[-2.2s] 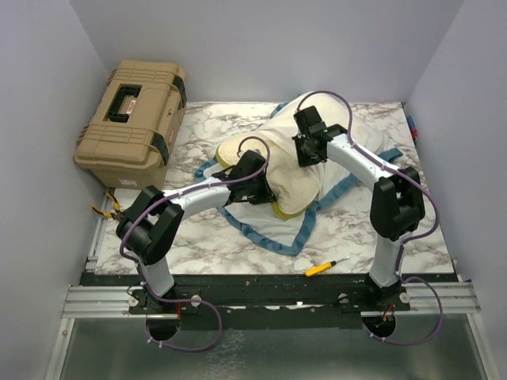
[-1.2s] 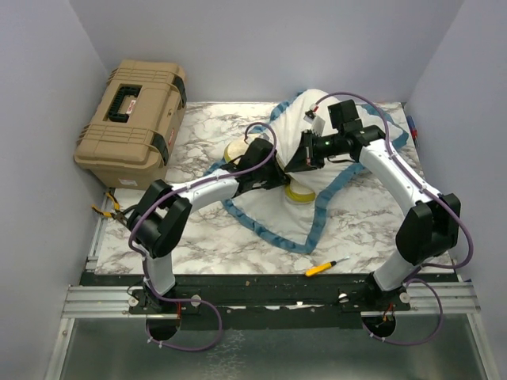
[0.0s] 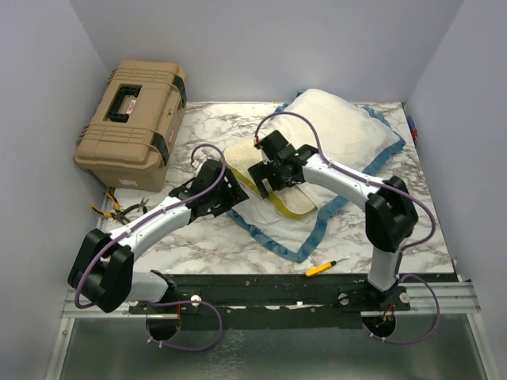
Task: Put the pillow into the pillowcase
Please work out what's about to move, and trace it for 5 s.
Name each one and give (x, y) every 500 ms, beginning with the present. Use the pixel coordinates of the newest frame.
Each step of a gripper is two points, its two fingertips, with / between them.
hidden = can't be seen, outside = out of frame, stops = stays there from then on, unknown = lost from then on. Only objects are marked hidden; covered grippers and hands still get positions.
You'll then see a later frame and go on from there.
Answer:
robot's left gripper: (231, 206)/(247, 197) (239, 204)/(254, 196) (255, 199)/(268, 191) (262, 199)/(262, 199) (261, 192)/(261, 192) (270, 203)/(270, 203) (279, 196)/(279, 196) (260, 192)/(260, 192) (255, 200)/(255, 200) (249, 204)/(249, 204) (230, 198)/(230, 198)
robot's right gripper: (263, 194)/(286, 182) (277, 174)/(278, 174) (279, 175)/(279, 175) (285, 170)/(285, 170) (287, 172)/(287, 173) (283, 170)/(283, 170) (278, 189)/(278, 189) (284, 194)/(296, 194) (267, 155)/(280, 154) (236, 174)/(240, 174) (259, 185)/(264, 184)

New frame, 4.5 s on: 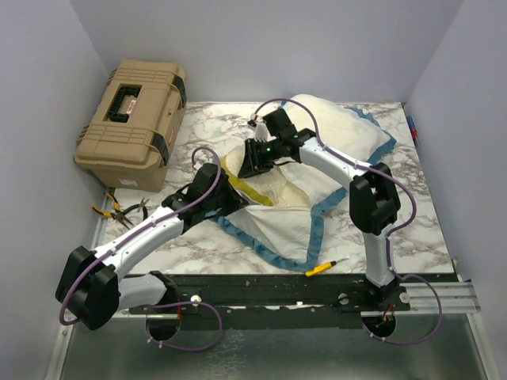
cream pillow with yellow edge: (305, 158) (306, 159) (306, 162) (298, 172) (296, 173) (296, 173) (296, 173) (297, 174) stops
blue and white pillowcase: (303, 177) (303, 175) (302, 176) (296, 184) (292, 185) stops
robot's left gripper: (247, 203)/(247, 203) (228, 193)/(228, 193) (241, 171)/(241, 171) (220, 184)/(241, 178) (207, 186)/(227, 179) (202, 176)/(217, 166) (223, 171)/(223, 171) (220, 154)/(220, 154) (234, 151)/(240, 146) (219, 141)/(235, 133) (203, 172)/(219, 164)
robot's right gripper: (240, 176)/(244, 176) (260, 185)/(265, 184) (250, 189)/(257, 188) (278, 160)/(297, 159) (309, 179)/(329, 185) (264, 157)/(278, 160) (236, 159)/(243, 161) (245, 193)/(248, 193) (253, 176)/(269, 174) (308, 171)/(331, 178) (321, 199)/(338, 217)

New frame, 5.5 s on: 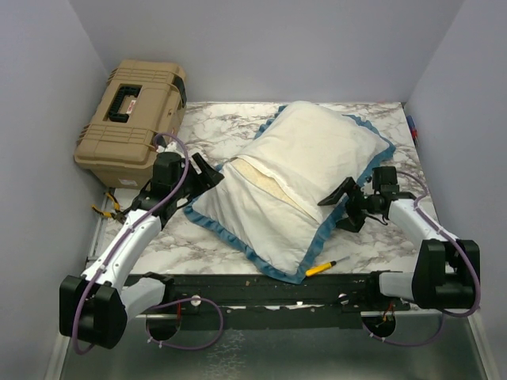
cream pillow with yellow edge: (295, 177) (296, 175) (299, 160) (355, 151) (354, 160) (322, 176) (311, 181) stops
blue and white pillowcase: (291, 187) (293, 184) (295, 168) (353, 157) (354, 161) (321, 177) (310, 183) stops
yellow-handled screwdriver: (325, 267) (325, 267) (325, 267) (325, 267) (325, 269) (329, 274) stops
robot's left gripper: (207, 184)/(223, 176) (224, 204)/(239, 195) (233, 191)/(248, 183) (309, 196)/(325, 195) (284, 207)/(300, 205) (228, 193)/(248, 186) (205, 191)/(229, 181) (192, 173)/(218, 165) (178, 179)/(204, 171) (161, 186)/(188, 179) (157, 189)/(183, 183)
robot's right gripper: (320, 204)/(334, 224) (314, 204)/(323, 221) (320, 169)/(320, 170) (325, 125)/(325, 125) (311, 133)/(312, 133) (275, 138)/(282, 141) (277, 142)/(299, 143) (305, 179)/(330, 184) (329, 187)/(356, 193) (359, 192)/(386, 202) (361, 180)/(386, 188)

